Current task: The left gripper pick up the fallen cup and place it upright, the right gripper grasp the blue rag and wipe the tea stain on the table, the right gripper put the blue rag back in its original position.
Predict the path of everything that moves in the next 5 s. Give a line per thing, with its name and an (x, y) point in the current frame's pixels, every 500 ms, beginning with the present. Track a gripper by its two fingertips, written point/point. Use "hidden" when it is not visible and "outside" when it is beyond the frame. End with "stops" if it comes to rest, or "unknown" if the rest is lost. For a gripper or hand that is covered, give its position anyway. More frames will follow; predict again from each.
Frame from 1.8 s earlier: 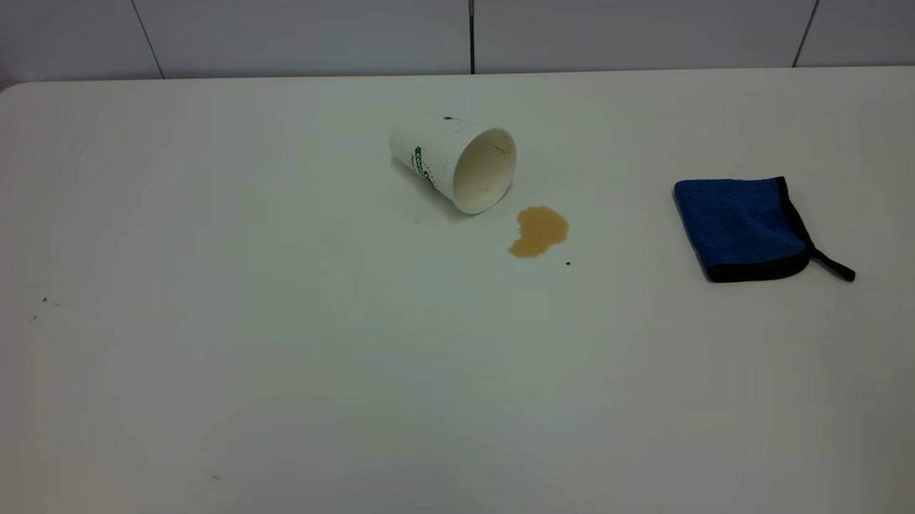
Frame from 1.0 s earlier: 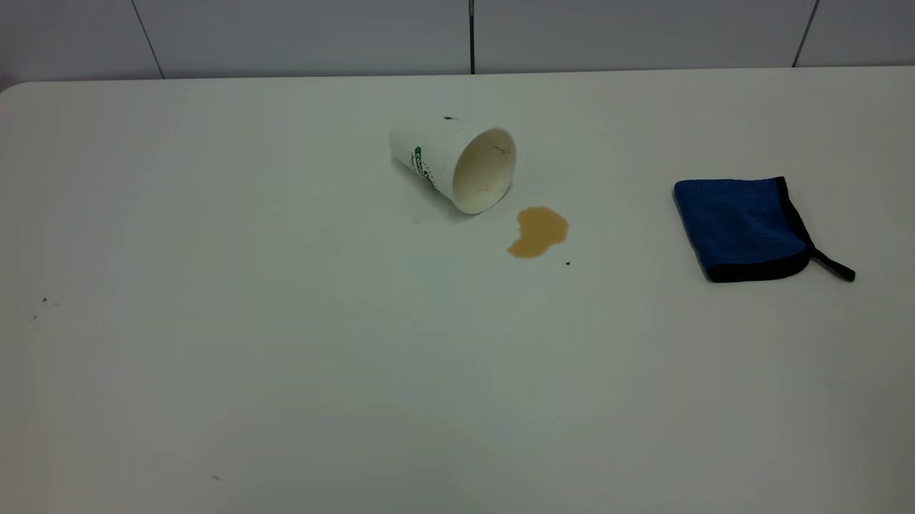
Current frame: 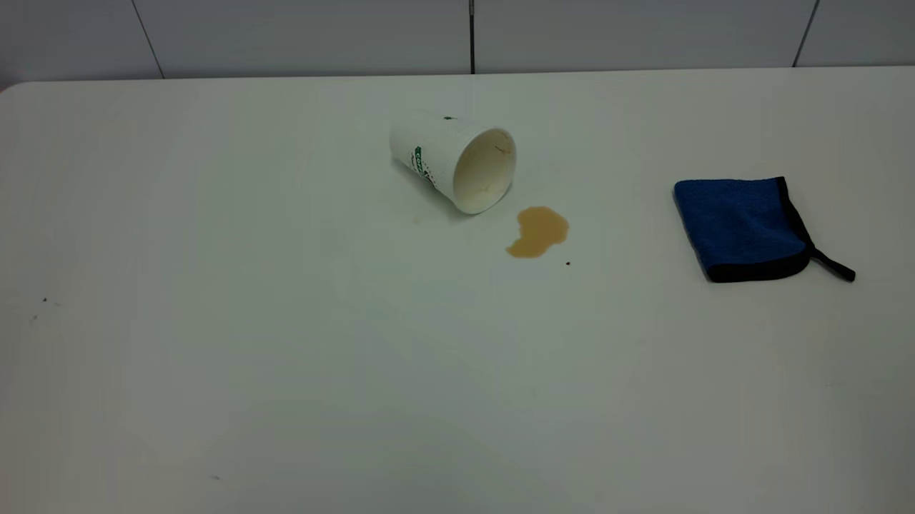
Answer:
white paper cup: (453, 164) (453, 164) (453, 164) (453, 164) (453, 164) (453, 164) (447, 162) (439, 157) (421, 149) (375, 128) (363, 136)
robot's left gripper: outside outside (59, 62)/(128, 73) (300, 76)/(355, 115) (441, 106)/(484, 151) (448, 85)/(488, 130) (453, 108)/(489, 153) (440, 111)/(472, 148) (424, 113)/(432, 123) (339, 37)/(339, 38) (315, 115)/(315, 115)

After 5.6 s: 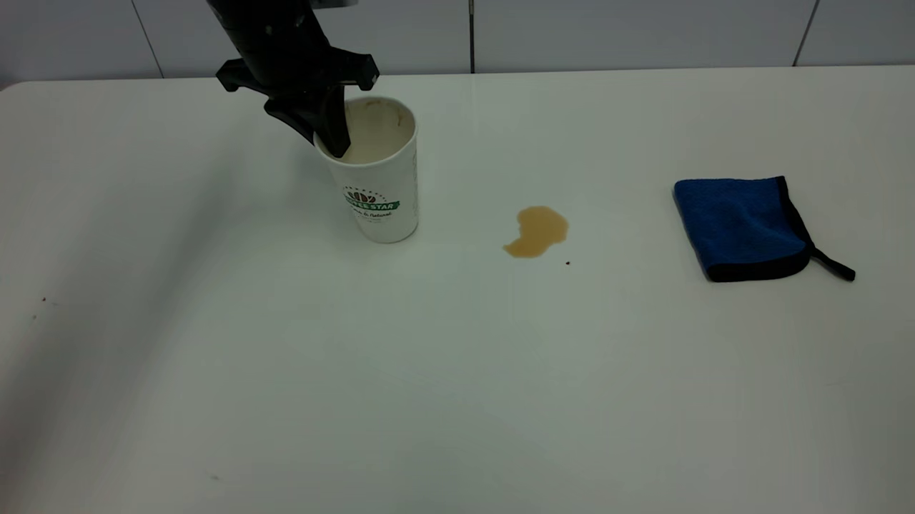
robot's left gripper: (338, 149)/(341, 149) (334, 122)/(371, 124) outside outside outside outside outside outside outside outside outside

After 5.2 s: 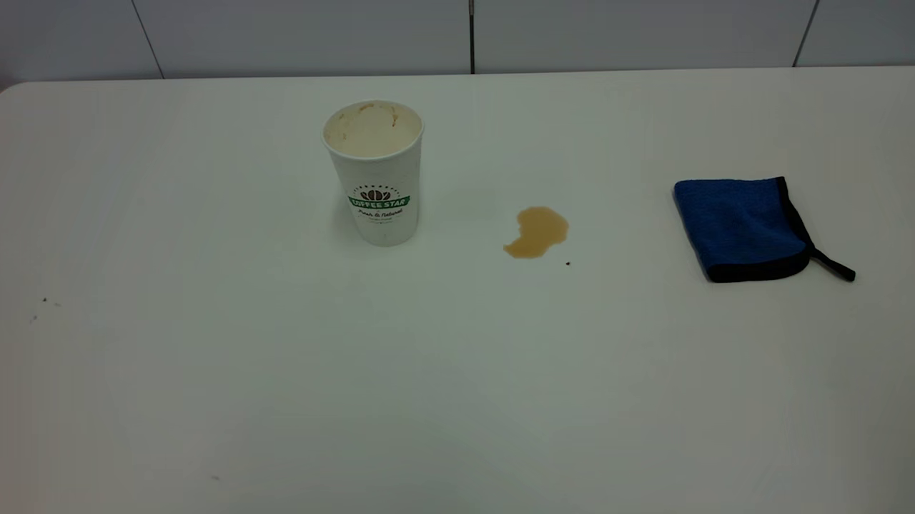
blue rag with black trim: (745, 230) (745, 230) (745, 230) (745, 230) (743, 229) (739, 229) (710, 229) (603, 232) (495, 236) (562, 236) (693, 203)
robot's right gripper: outside outside outside (824, 179)/(890, 167) (733, 221)/(780, 201) (727, 241)/(770, 216) (709, 233)/(713, 230) (545, 204)/(547, 202) (498, 252)/(500, 250) (573, 253)/(575, 252) (699, 216)/(702, 215)

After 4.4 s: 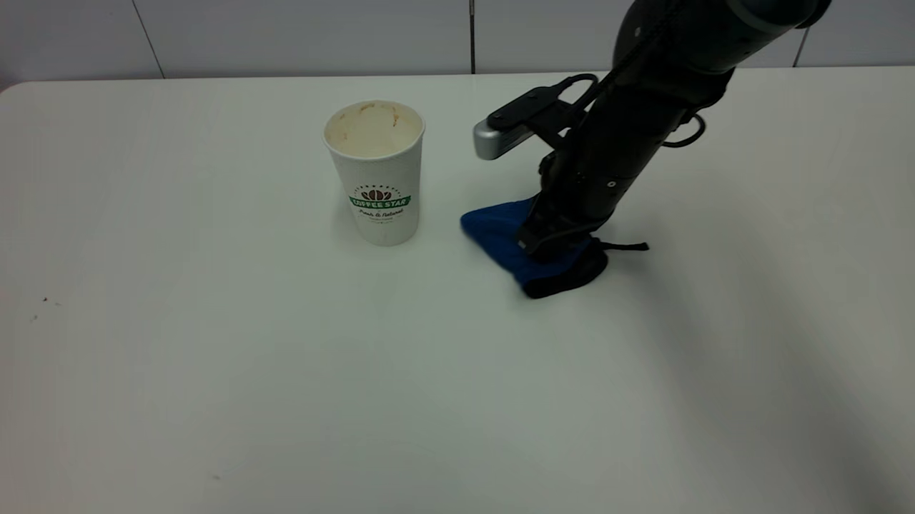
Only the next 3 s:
blue rag with black trim: (535, 244) (672, 203) (769, 208) (776, 214) (783, 219) stops
robot's right gripper: (546, 263)/(548, 262) (678, 219)/(681, 218) (760, 218)/(766, 216) (768, 157)/(832, 140) outside outside outside

